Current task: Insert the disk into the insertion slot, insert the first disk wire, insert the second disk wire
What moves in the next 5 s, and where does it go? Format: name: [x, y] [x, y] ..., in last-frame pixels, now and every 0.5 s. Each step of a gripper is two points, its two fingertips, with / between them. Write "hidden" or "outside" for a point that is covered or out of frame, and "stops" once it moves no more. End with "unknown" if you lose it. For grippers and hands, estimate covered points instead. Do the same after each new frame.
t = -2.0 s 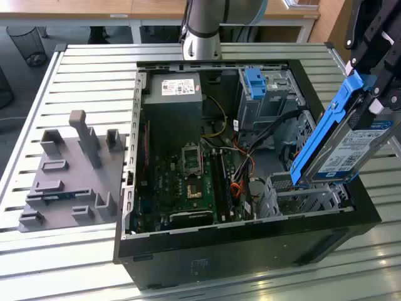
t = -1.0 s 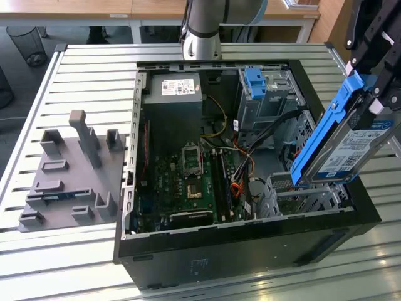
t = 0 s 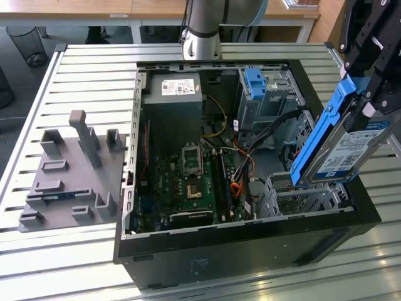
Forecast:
hard disk in blue caddy: [348, 134] [345, 135] [341, 136] [338, 138] [336, 139] [333, 139] [330, 140] [328, 140] [326, 141] [324, 142] [322, 143]
gripper: [340, 102]/[353, 118] [335, 105]/[347, 122] [330, 107]/[342, 124] [327, 109]/[339, 126] [324, 112]/[336, 128] [320, 112]/[331, 128] [318, 114]/[329, 130] [315, 115]/[325, 130] [313, 117]/[323, 132] [311, 118]/[321, 134] [310, 120]/[320, 135]

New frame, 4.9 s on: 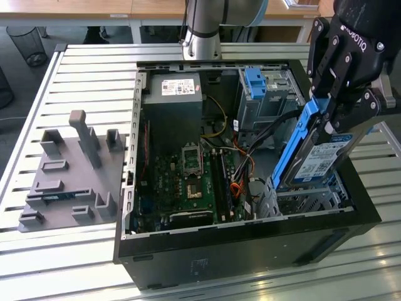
hard disk in blue caddy: [323, 143] [321, 144] [320, 146] [318, 149] [318, 150] [317, 151] [317, 151] stops
gripper: [310, 120]/[320, 135] [309, 122]/[319, 137] [307, 124]/[317, 139] [305, 126]/[315, 142] [304, 128]/[314, 144] [304, 129]/[314, 144] [304, 130]/[313, 145] stops

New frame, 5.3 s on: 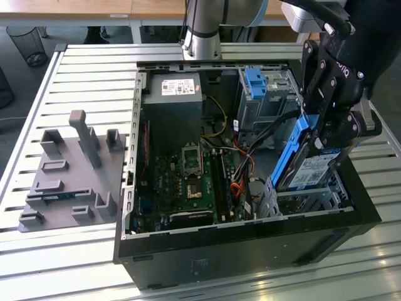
hard disk in blue caddy: [315, 154] [314, 156] [313, 159] [311, 161] [310, 162] [309, 164] [308, 166] [307, 167] [306, 169] [305, 171] [304, 172]
gripper: [302, 133]/[312, 148] [302, 135]/[311, 150] [301, 137]/[310, 152] [300, 139]/[309, 154] [299, 141]/[308, 156] [298, 143]/[307, 158] [297, 145]/[306, 160] [296, 147]/[305, 162] [296, 149]/[304, 164] [295, 151]/[303, 166] [294, 153]/[302, 168]

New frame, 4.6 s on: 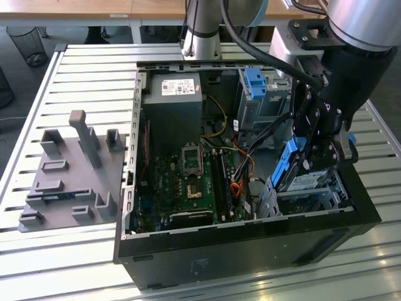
hard disk in blue caddy: [305, 171] [304, 173] [303, 174] [302, 176] [301, 177] [301, 178] [300, 179] [299, 180] [298, 181] stops
gripper: [295, 152]/[303, 166] [294, 154]/[302, 168] [293, 155]/[301, 170] [292, 157]/[300, 171] [292, 159]/[300, 173] [291, 160]/[299, 174] [291, 161]/[298, 175] [290, 163]/[298, 177] [290, 164]/[297, 178] stops

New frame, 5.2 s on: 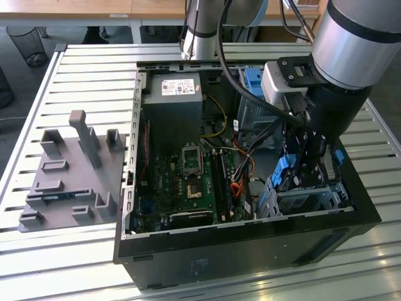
hard disk in blue caddy: [296, 184] [296, 185] [295, 186] [293, 189] [292, 191] [290, 193] stops
gripper: [289, 166]/[296, 180] [288, 167]/[296, 181] [288, 168]/[295, 182] [288, 169]/[295, 183] [287, 169]/[295, 183] [287, 167]/[296, 185] [287, 167]/[296, 185] [288, 170]/[294, 182] [290, 175]/[291, 177] stops

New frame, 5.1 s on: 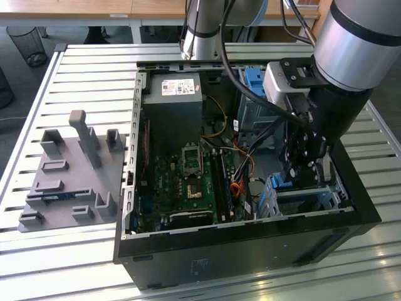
gripper: [291, 175]/[291, 175] [291, 174]/[291, 174] [292, 172]/[292, 173] [292, 170]/[292, 170] [293, 167]/[293, 168] [295, 167]/[295, 167] [296, 167]/[296, 167] [301, 166]/[302, 166] [302, 162]/[302, 162] [300, 157]/[300, 157] [305, 153]/[305, 154]

